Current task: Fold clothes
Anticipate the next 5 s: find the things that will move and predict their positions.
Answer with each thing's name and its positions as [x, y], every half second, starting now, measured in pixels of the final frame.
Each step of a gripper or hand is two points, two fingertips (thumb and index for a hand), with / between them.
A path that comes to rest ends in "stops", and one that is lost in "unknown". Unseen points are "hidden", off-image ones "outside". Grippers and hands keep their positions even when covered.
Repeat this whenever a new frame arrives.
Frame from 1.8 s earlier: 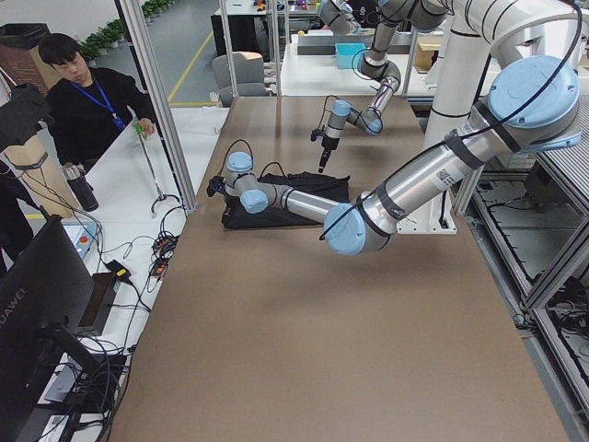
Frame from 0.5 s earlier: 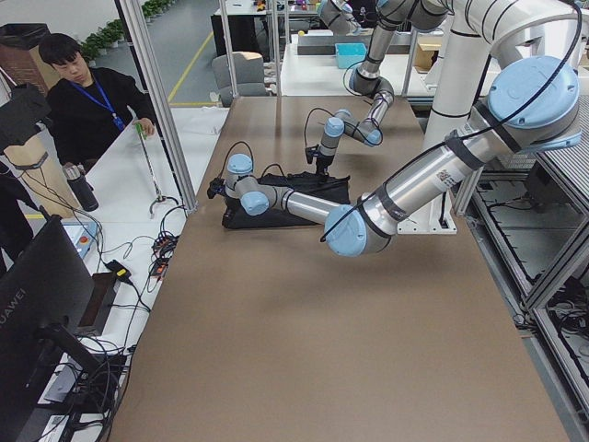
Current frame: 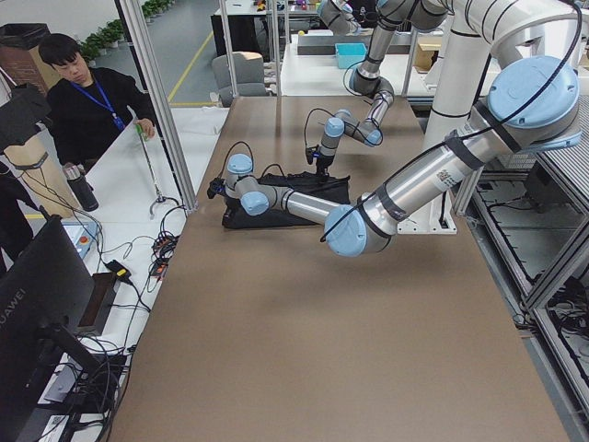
green-handled reacher tool: [151, 169] [151, 169] [152, 169] [151, 169] [151, 169] [151, 169] [152, 169] [147, 171] [143, 173] [140, 174] [138, 175]
right gripper: [319, 181]/[325, 181] [319, 181]/[324, 181] [318, 181]/[322, 181] [318, 177]/[321, 177] [321, 176]/[323, 176] [324, 177]/[326, 177] [327, 178]/[330, 178] [330, 179]/[333, 179] [332, 181]/[337, 181] [335, 182]/[340, 182] [338, 182]/[344, 182]
hand on the right: [139, 127]/[146, 138] [140, 127]/[147, 138] [142, 126]/[148, 138] [140, 126]/[146, 137] [139, 126]/[145, 137] [140, 126]/[146, 138] [141, 125]/[147, 138] [135, 126]/[144, 137] [130, 127]/[140, 137] stops

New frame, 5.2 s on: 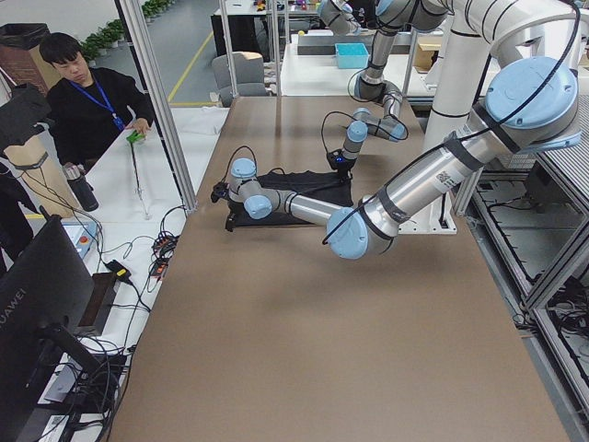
green-handled reacher tool: [137, 175] [137, 175] [139, 174] [149, 170] [156, 168] stops
right gripper: [340, 182]/[346, 182] [341, 182]/[345, 182] [342, 181]/[345, 181] [343, 177]/[346, 177] [343, 173]/[347, 173] [339, 173]/[345, 173] [327, 177]/[334, 177] [324, 176]/[329, 176] [319, 174]/[324, 173] [312, 171]/[318, 170] [300, 176]/[306, 176]
hand on the right: [127, 128]/[140, 135] [130, 128]/[140, 135] [134, 128]/[142, 134] [137, 127]/[145, 133] [139, 127]/[148, 133] [138, 128]/[147, 134] stops

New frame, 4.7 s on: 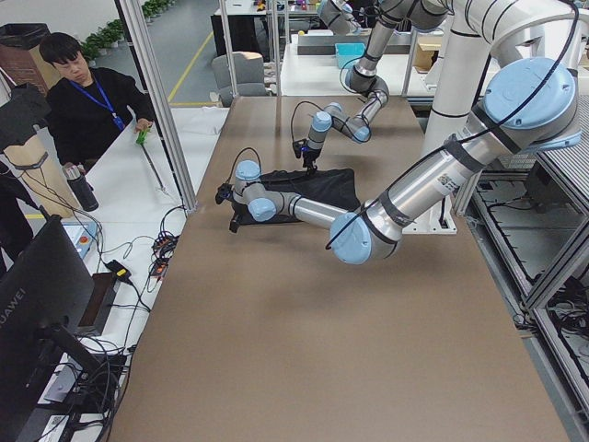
left gripper: [231, 231]/[236, 233] [231, 231]/[236, 233] [231, 230]/[236, 232] [231, 230]/[236, 231] [232, 228]/[236, 230] [250, 228]/[255, 229] [276, 229]/[280, 229] [300, 229]/[304, 229] [303, 230]/[307, 230] [306, 230]/[310, 230] [304, 235]/[308, 235]
right gripper: [306, 176]/[313, 176] [298, 176]/[303, 176] [289, 177]/[294, 177] [283, 175]/[287, 174] [280, 168]/[284, 168] [281, 165]/[283, 164] [282, 162]/[284, 160] stops

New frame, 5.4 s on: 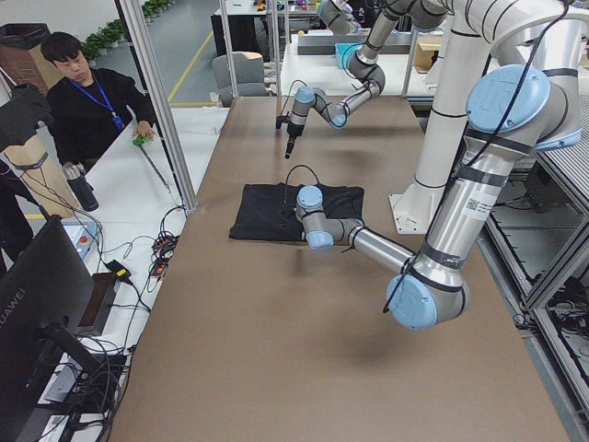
left gripper: [302, 239]/[306, 239] [318, 244]/[322, 242] [335, 250]/[339, 246] [352, 255]/[355, 250] [357, 252]/[360, 246] [361, 247]/[364, 240] [364, 244]/[366, 237] [362, 243]/[364, 236] [360, 242]/[361, 236] stops
right gripper: [285, 159]/[288, 157] [296, 165]/[299, 163] [307, 171]/[310, 169] [318, 176]/[321, 174] [319, 177]/[322, 175] [319, 177]/[322, 175] [319, 177]/[322, 175] [319, 176]/[322, 175] [319, 176]/[321, 175] [323, 180]/[326, 179] [330, 186]/[333, 185]

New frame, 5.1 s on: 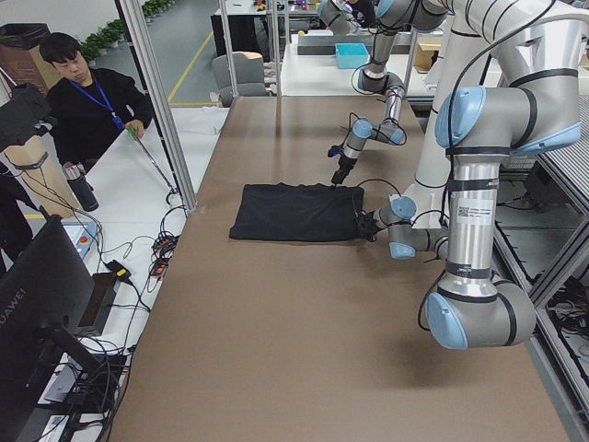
black T-shirt: [298, 213] [298, 213] [298, 213] [302, 211] [307, 208] [310, 206] [303, 203] [297, 201] [293, 202] [290, 203] [286, 204]
left gripper: [359, 239]/[360, 237] [359, 239]/[360, 237] [359, 239]/[360, 237] [361, 230]/[362, 229] [363, 221]/[364, 219] [357, 212]/[358, 210] [324, 203]/[326, 201] [290, 194]/[293, 193] [277, 195]/[280, 194] [268, 197]/[271, 196] [259, 200]/[262, 199]
right gripper: [331, 188]/[335, 187] [335, 189]/[338, 188] [338, 190]/[340, 190] [343, 186]/[345, 185] [349, 180]/[351, 179] [348, 174]/[350, 173] [326, 169]/[328, 168] [304, 164]/[306, 163] [295, 162]/[298, 161] [290, 161]/[293, 160] [284, 160]/[287, 159]

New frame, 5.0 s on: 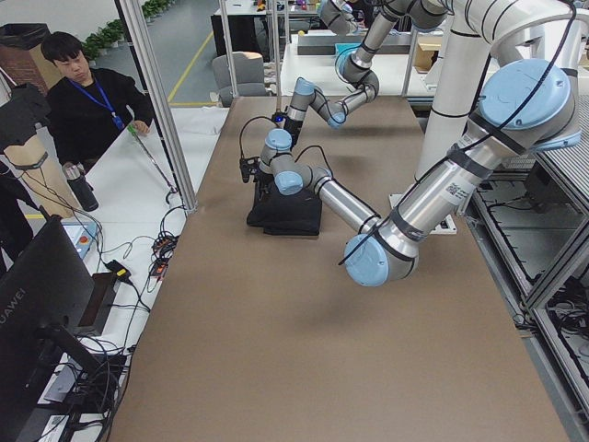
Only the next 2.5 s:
green-handled reacher tool: [157, 165] [154, 166] [152, 167] [149, 168] [146, 170] [144, 171]
left gripper: [259, 200]/[261, 199] [257, 210]/[260, 207] [252, 223]/[256, 217] [222, 265]/[224, 260] [192, 308]/[191, 302] [169, 341]/[166, 334]
right gripper: [284, 160]/[287, 159] [284, 165]/[287, 163] [283, 166]/[287, 164] [283, 137]/[287, 135] [283, 108]/[287, 107] [283, 86]/[287, 85]
hand on the right: [130, 127]/[140, 134] [126, 129]/[133, 137] [123, 130]/[127, 139] stops
hand on the left: outside outside [117, 126]/[122, 140] [111, 130]/[116, 143] [104, 134]/[110, 147] [99, 137]/[105, 149]

